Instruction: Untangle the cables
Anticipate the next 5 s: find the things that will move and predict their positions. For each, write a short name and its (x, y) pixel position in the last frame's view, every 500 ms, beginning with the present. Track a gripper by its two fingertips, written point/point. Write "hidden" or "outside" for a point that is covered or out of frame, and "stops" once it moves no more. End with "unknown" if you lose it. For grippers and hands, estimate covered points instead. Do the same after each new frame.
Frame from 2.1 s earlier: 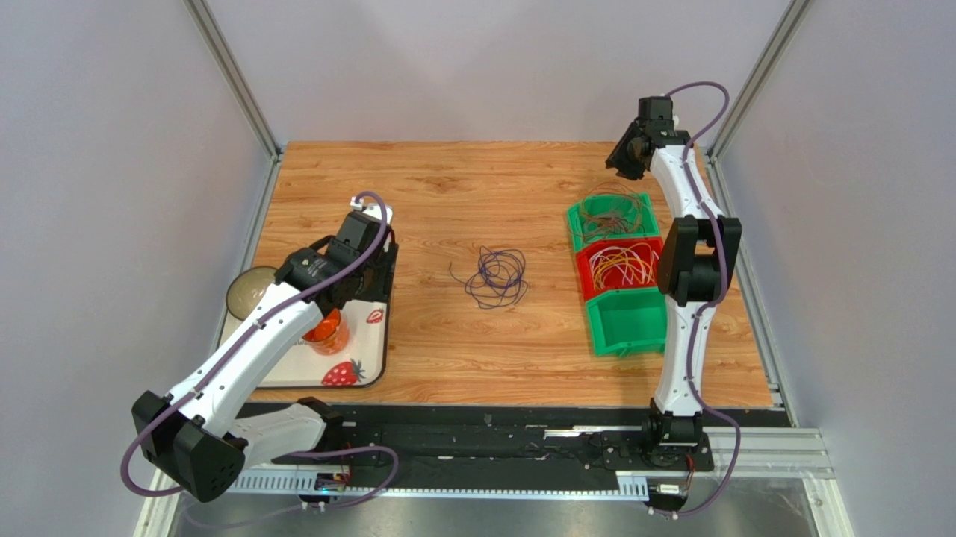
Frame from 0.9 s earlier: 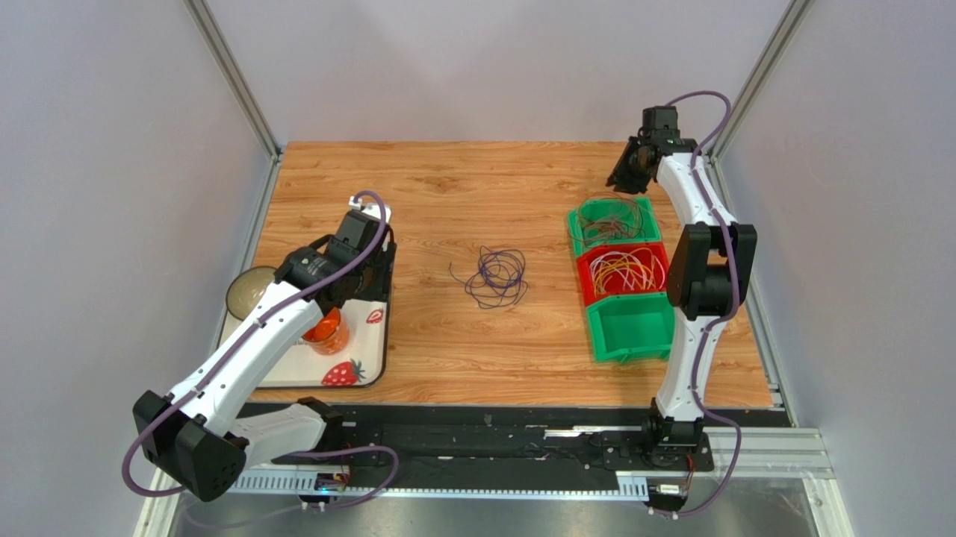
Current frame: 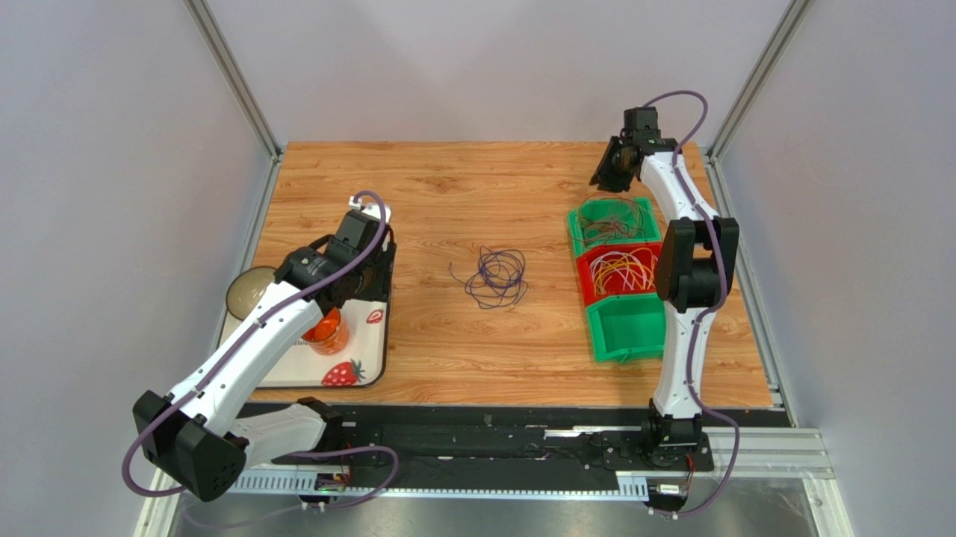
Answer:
robot's left gripper: (358, 284)/(382, 288) (359, 284)/(382, 288) (359, 284)/(382, 288) (359, 284)/(382, 288) (360, 285)/(385, 289) (390, 284)/(420, 289) (443, 271)/(469, 279) (463, 270)/(485, 283) (460, 278)/(482, 289) (458, 307)/(475, 313) (470, 315)/(472, 315)
robot's right gripper: (595, 183)/(601, 186) (595, 189)/(601, 193) (597, 192)/(603, 194) (597, 207)/(602, 210) (591, 197)/(602, 202) (562, 214)/(578, 218) (556, 276)/(572, 279) stops

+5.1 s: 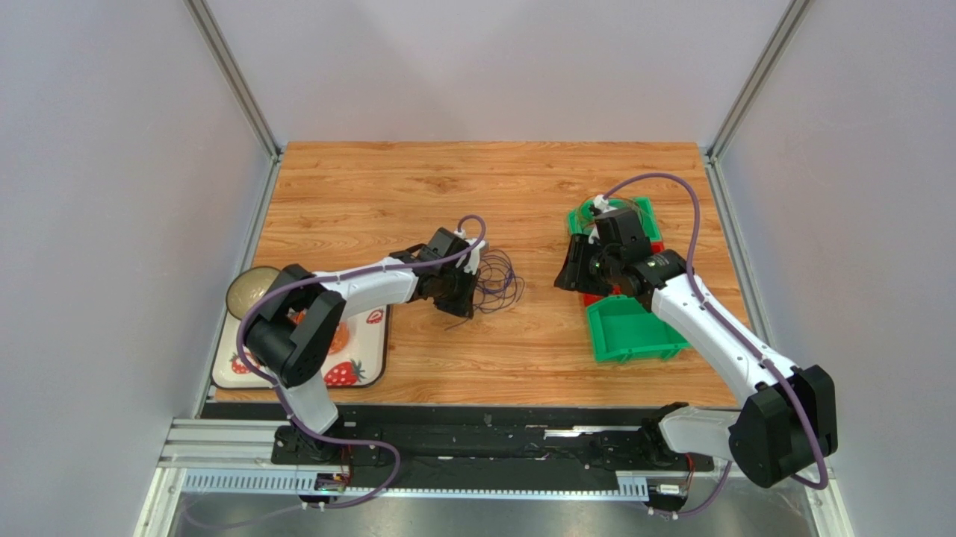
dark purple cable: (493, 274) (493, 266) (487, 254) (452, 223) (372, 207) (414, 209) (455, 214) (456, 221) (468, 218) (461, 223) (454, 227)
robot's left gripper: (472, 316)/(472, 316) (490, 242)/(490, 242) (478, 197)/(478, 197) (447, 148)/(447, 148) (353, 148)/(353, 148) (422, 170)/(422, 170) (441, 169)/(441, 169) (456, 175)/(456, 175) stops
robot's right gripper: (556, 284)/(571, 286) (532, 277)/(546, 281) (482, 269)/(496, 273) (463, 269)/(478, 272) (466, 231)/(482, 234) (493, 221)/(510, 220) (504, 238)/(521, 232) (478, 233)/(492, 226) (463, 226)/(467, 224) (461, 228)/(471, 221) (453, 228)/(453, 228)

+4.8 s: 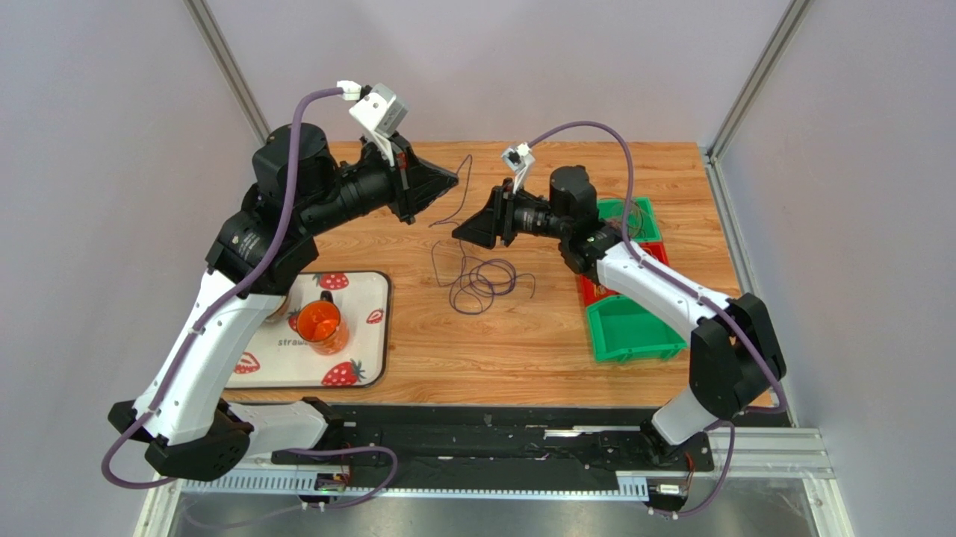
dark purple cable: (451, 228) (457, 225) (514, 220) (596, 270) (625, 309) (632, 323) stops
robot's left gripper: (457, 176)/(457, 176) (454, 177)/(454, 177) (430, 219)/(467, 232) (406, 264)/(443, 276) (400, 272)/(437, 284) (400, 272)/(436, 284) (401, 272)/(436, 284) (401, 272)/(436, 284) (399, 272)/(434, 283) (407, 272)/(441, 280) (448, 288)/(475, 290)
robot's right gripper: (453, 231)/(462, 225) (457, 225)/(457, 225) (522, 189)/(522, 189) (623, 222)/(623, 222) (661, 261)/(661, 261) (672, 283)/(672, 283) (683, 289)/(683, 289) (675, 315)/(675, 315) (656, 290)/(694, 319) (619, 272)/(654, 289) (582, 283)/(618, 295)

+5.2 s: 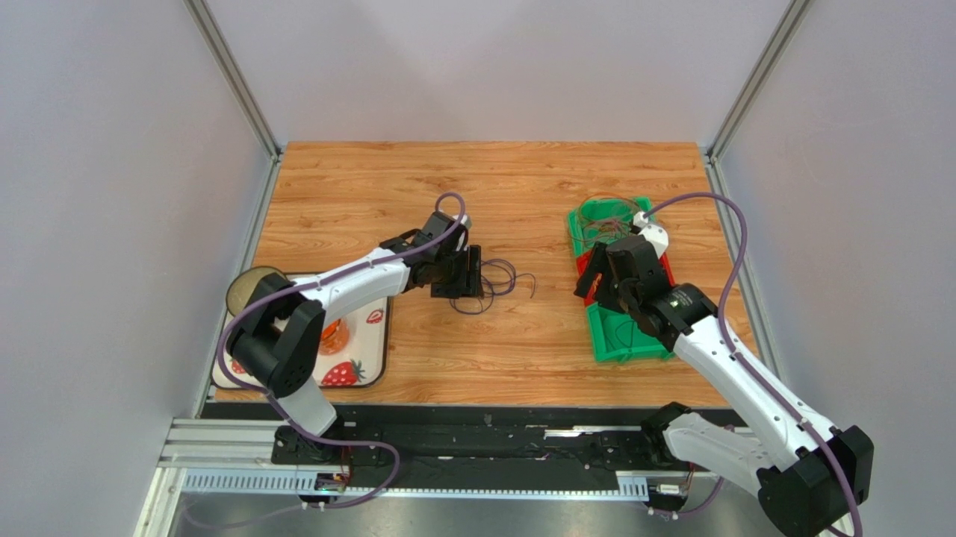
dark purple cable: (494, 280) (494, 280) (494, 280) (494, 280) (494, 280) (487, 265) (464, 235) (488, 283) (498, 308) (505, 322) (502, 323)
dark purple cable: (476, 289) (476, 289) (476, 289) (476, 289) (476, 289) (486, 278) (478, 273) (475, 296) (478, 301) (481, 306) (485, 313)
robot's left gripper: (459, 295)/(483, 295) (472, 292)/(484, 291) (464, 298)/(487, 297) (468, 298)/(488, 297) (480, 304)/(480, 304) (477, 226)/(477, 226) (459, 235)/(459, 235) (484, 286)/(484, 286) (486, 312)/(486, 312) (485, 326)/(485, 326) (486, 328)/(486, 328)
robot's right gripper: (580, 284)/(615, 295) (576, 288)/(609, 299) (575, 288)/(608, 298) (574, 289)/(606, 299) (574, 291)/(606, 301) (562, 287)/(593, 294) (551, 273)/(580, 276) (525, 263)/(549, 258) (509, 277)/(520, 254) (504, 299)/(503, 279) (490, 304)/(490, 304)

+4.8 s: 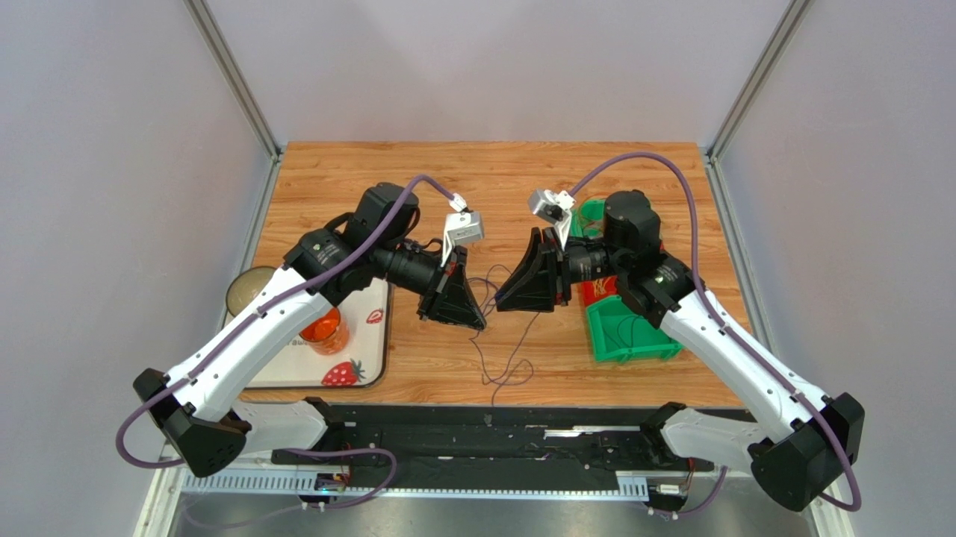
dark purple cable: (503, 328) (507, 311) (539, 274) (634, 290) (649, 294) (663, 297) (641, 319) (635, 324) stops
robot's left gripper: (486, 326)/(486, 326) (481, 310)/(487, 329) (421, 278)/(445, 295) (401, 268)/(427, 280) stops
robot's right gripper: (495, 306)/(494, 298) (490, 284)/(490, 284) (556, 214)/(556, 214) (643, 211)/(643, 211) (687, 213)/(687, 213) (698, 234)/(698, 234) (678, 259)/(678, 259) (661, 267)/(661, 267) (661, 272)/(661, 272) (649, 283)/(649, 283) (639, 306)/(639, 306)

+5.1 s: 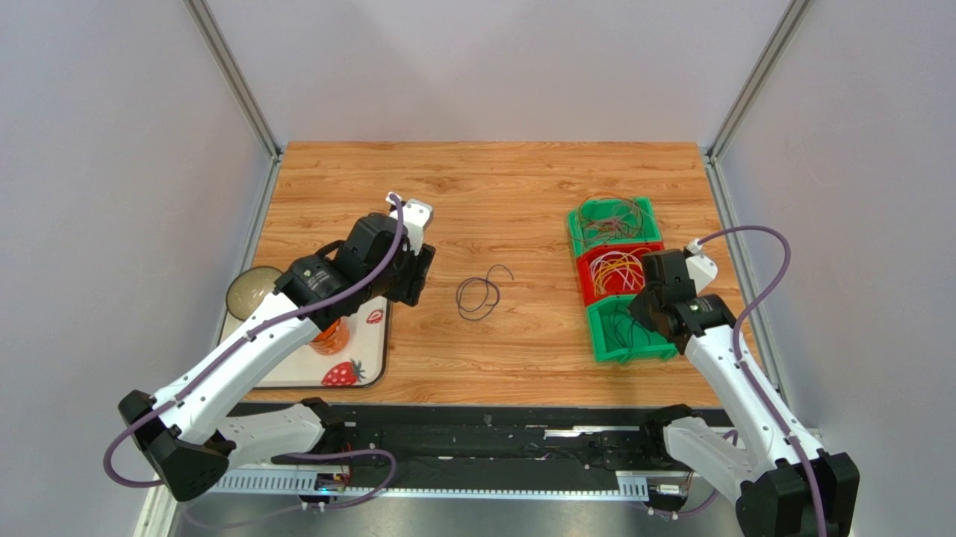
dark purple cable: (481, 294) (481, 294) (481, 294) (481, 294) (481, 294) (481, 294) (481, 294) (481, 294) (482, 288) (482, 274) (471, 269)
robot's left gripper: (398, 272)/(423, 283) (397, 272)/(423, 283) (397, 272)/(423, 283) (398, 272)/(423, 283) (415, 283)/(440, 292) (454, 292)/(473, 297) (462, 289)/(477, 295) (459, 291)/(471, 295) (466, 291)/(466, 291) (476, 242)/(476, 242) (456, 248)/(456, 248)
robot's right gripper: (638, 311)/(638, 311) (633, 325)/(633, 325) (634, 314)/(635, 314) (635, 292)/(655, 304) (626, 284)/(644, 293) (614, 287)/(634, 296) (605, 288)/(624, 296) (602, 287)/(620, 295) (600, 287)/(619, 295) (539, 282)/(557, 287) (489, 282)/(503, 282)

